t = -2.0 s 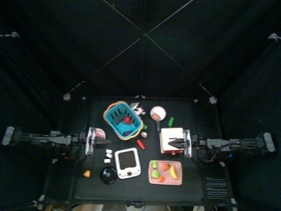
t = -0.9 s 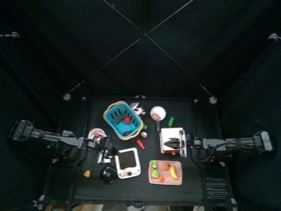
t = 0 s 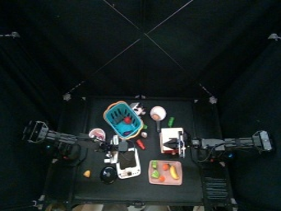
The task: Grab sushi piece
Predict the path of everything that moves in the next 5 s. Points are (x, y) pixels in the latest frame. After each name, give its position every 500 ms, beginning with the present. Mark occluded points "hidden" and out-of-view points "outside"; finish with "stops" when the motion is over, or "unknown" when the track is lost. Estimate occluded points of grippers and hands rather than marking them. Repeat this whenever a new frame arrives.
robot's left gripper: (125, 154) (124, 163) (126, 171) (128, 172) (127, 170) (126, 167) (127, 171) (127, 171) (127, 169) stops

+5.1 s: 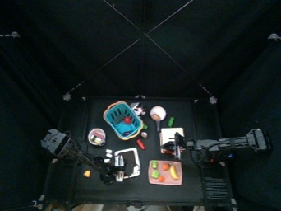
sushi piece: hidden hidden (126, 160) (121, 161) (118, 162) (118, 162) (118, 162) (118, 163) (118, 164) (119, 165) (118, 163)
robot's left gripper: (128, 167) (128, 165) (124, 163) (116, 164) (115, 166) (115, 167) (114, 167) (116, 168) (116, 169) (116, 168) (115, 166)
robot's right gripper: (165, 147) (159, 153) (146, 159) (133, 163) (125, 163) (123, 161) (124, 158) (125, 156) (125, 157) (124, 158) (124, 159)

